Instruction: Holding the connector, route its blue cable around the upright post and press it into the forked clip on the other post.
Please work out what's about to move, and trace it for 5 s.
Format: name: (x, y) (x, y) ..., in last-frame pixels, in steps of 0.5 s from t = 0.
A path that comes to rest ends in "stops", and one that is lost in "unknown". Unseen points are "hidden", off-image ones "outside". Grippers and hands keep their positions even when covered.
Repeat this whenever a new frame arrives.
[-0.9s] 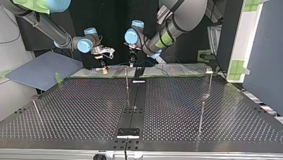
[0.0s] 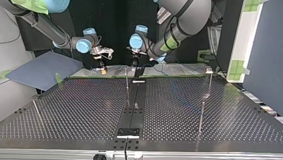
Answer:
blue cable: (164, 76) (163, 79) (162, 82) (162, 83) (162, 83) (162, 82) (162, 80) (162, 78) stops
robot's left gripper: (133, 70) (134, 71) (134, 75) (136, 77) (135, 71) (133, 71) (130, 66) (128, 65) (128, 65) (125, 61) (123, 45)

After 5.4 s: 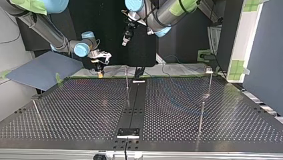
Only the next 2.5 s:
blue cable: (164, 77) (164, 77) (164, 77) (164, 77) (163, 78) (158, 79)
small cable connector: (100, 77) (100, 77) (100, 77) (100, 77) (98, 78) (90, 83)
robot's left gripper: (124, 42) (134, 48) (147, 46) (155, 37) (157, 34) (157, 35)
robot's right gripper: (101, 74) (101, 74) (101, 74) (101, 74) (99, 74) (89, 82)

